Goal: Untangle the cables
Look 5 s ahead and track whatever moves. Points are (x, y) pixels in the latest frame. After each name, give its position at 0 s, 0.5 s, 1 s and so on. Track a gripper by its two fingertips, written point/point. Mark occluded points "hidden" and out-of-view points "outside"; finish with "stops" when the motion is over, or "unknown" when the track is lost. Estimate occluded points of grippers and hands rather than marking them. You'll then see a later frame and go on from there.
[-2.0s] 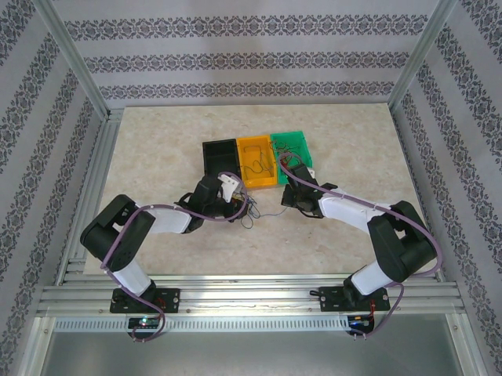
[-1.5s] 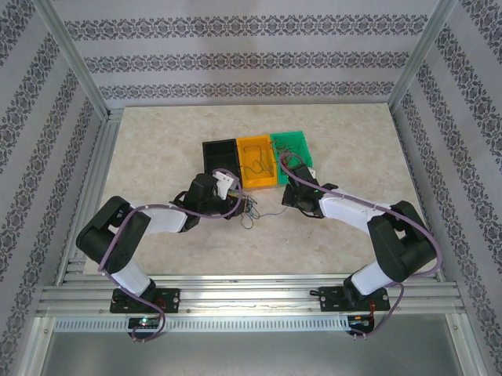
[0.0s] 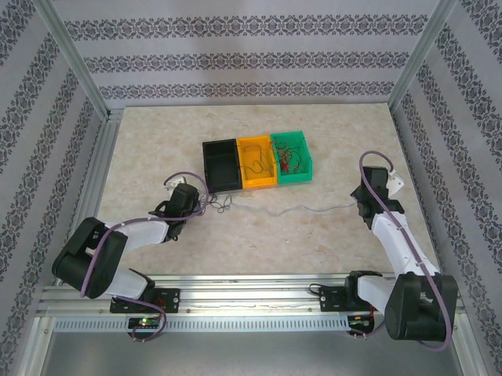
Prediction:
thin blue cable: (287, 208) (281, 204) (250, 206) (242, 209) (240, 211) (280, 207) (332, 202) (296, 174) (254, 152) (254, 161) (254, 161)
thin black cable: (208, 203) (208, 203) (218, 204) stops
robot's left gripper: (189, 199)/(189, 199) (189, 202)/(189, 202) (212, 201)/(212, 201) (214, 202)/(214, 202) (214, 202)/(214, 202) (214, 202)/(214, 202) (199, 201)/(199, 201) (201, 201)/(202, 201) (202, 202)/(202, 202) (205, 203)/(205, 203) (207, 203)/(207, 203)
robot's right gripper: (372, 194)/(372, 195) (381, 192)/(382, 192) (280, 188)/(280, 188) (238, 203)/(248, 200) (236, 211)/(248, 206) (252, 206)/(252, 205) (331, 177)/(332, 177) (295, 158)/(295, 158) (247, 145)/(255, 146) (247, 151)/(258, 151) (230, 206)/(240, 203)

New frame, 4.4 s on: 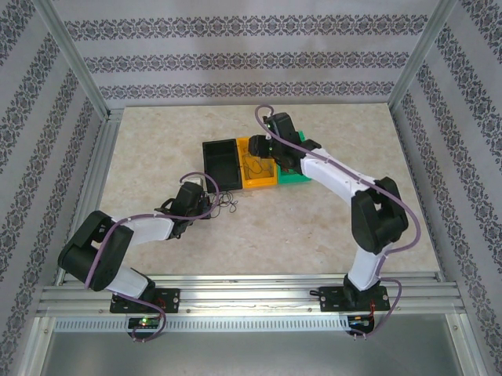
thin black cable: (227, 203) (227, 203) (227, 203) (242, 197) (331, 200) (291, 158) (252, 117) (238, 141) (224, 165) stops
thin black cable: (217, 204) (217, 204) (217, 204) (210, 200) (187, 204) (186, 205) (184, 206) (185, 198) (185, 190) (207, 167) (224, 167)
robot's left gripper: (204, 203)/(204, 203) (207, 203)/(207, 203) (207, 203)/(207, 203) (197, 203)/(197, 203) (173, 208)/(173, 208) (168, 208)/(168, 208) (170, 208)/(170, 208) (170, 209)/(170, 209) (174, 190)/(174, 190) (212, 158)/(212, 158) (200, 157)/(223, 151)
robot's right gripper: (252, 145)/(264, 146) (229, 204)/(239, 201) (234, 204)/(236, 203) (283, 193)/(283, 193) (346, 189)/(346, 189) (351, 174)/(351, 174) (289, 107)/(289, 107) (232, 132)/(232, 132) (223, 152)/(234, 152) (261, 148)/(273, 149) (296, 153)/(309, 156)

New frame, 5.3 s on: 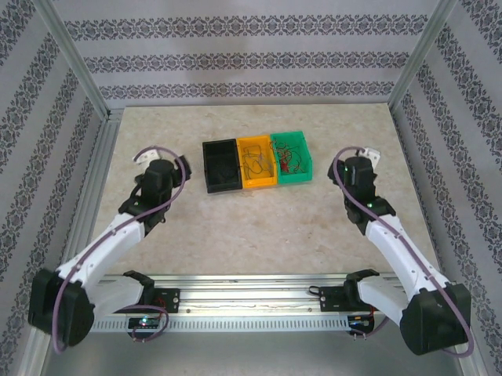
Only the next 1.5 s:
robot's left gripper: (152, 171)/(179, 160) (118, 201)/(145, 192) (140, 179)/(167, 176) (143, 177)/(170, 175)
robot's right gripper: (339, 162)/(359, 171) (332, 177)/(360, 181) (327, 169)/(354, 171) (326, 169)/(353, 170)

